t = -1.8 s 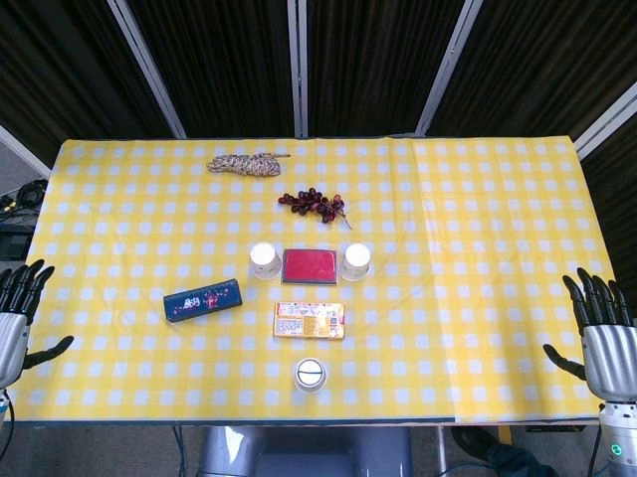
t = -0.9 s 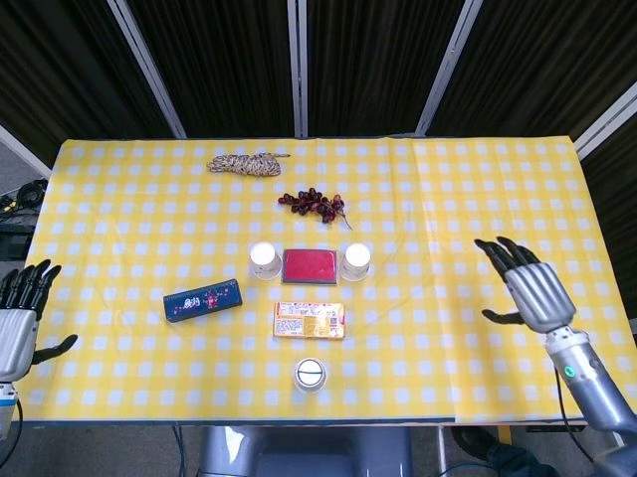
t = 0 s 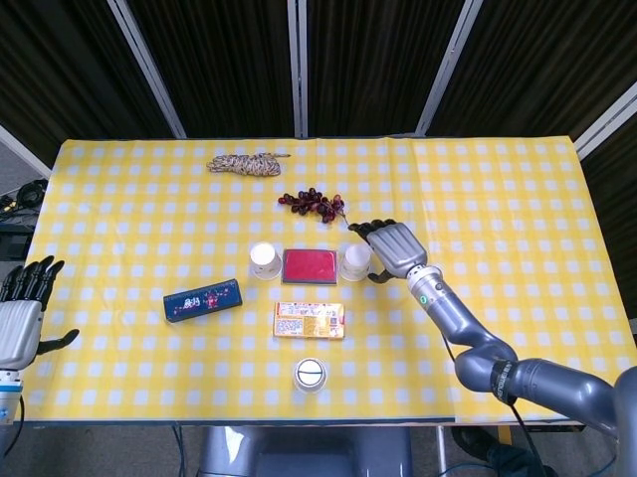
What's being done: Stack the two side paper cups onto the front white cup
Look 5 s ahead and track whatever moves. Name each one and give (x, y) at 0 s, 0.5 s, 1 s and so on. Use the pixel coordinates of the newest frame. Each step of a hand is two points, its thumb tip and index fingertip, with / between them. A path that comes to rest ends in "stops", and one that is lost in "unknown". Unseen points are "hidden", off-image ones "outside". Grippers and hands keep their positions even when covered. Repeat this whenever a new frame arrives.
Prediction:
white paper cup: (355, 262) (355, 262) (354, 262) (353, 259) (350, 323) (334, 379) (315, 379) (310, 377) stops
left robot hand: (79, 331)/(65, 261) (80, 331)/(66, 261) (81, 332)/(67, 262) (83, 333)/(69, 263) (84, 334)/(70, 264) (83, 335)/(69, 264) (82, 334)/(67, 264) (81, 333)/(66, 263) (81, 333)/(66, 262) (86, 332)/(73, 262) (123, 318)/(125, 249)
right robot hand: (368, 275)/(348, 228) (365, 270)/(350, 233) (362, 265)/(350, 237) (365, 264)/(353, 235) (366, 327)/(345, 300) (354, 382)/(325, 358) (333, 384)/(303, 362) (327, 382)/(295, 361) (335, 386)/(289, 354) (381, 360)/(330, 315) (454, 336)/(431, 277)

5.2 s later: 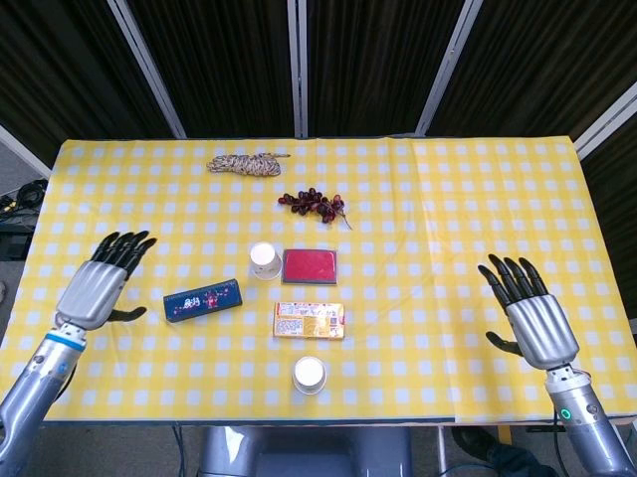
white paper cup: (265, 260) (265, 260) (265, 260) (265, 261) (267, 264) (276, 263) (291, 321) (296, 360) (302, 370) (304, 375) (306, 376)
left robot hand: (145, 309)/(156, 240) (223, 278)/(253, 221) (249, 273)/(277, 225) (252, 271)/(272, 237) (255, 268)/(268, 244) (260, 267)/(274, 242) (270, 324)/(292, 300) (274, 360)/(301, 340) (283, 370)/(310, 352) (284, 373)/(312, 358) (282, 366)/(329, 335)
right robot hand: (487, 334)/(479, 266) (500, 341)/(500, 271) (501, 340)/(501, 270) (502, 339)/(502, 270) (503, 338)/(504, 269) (505, 337)/(508, 268) (506, 335)/(510, 266) stops

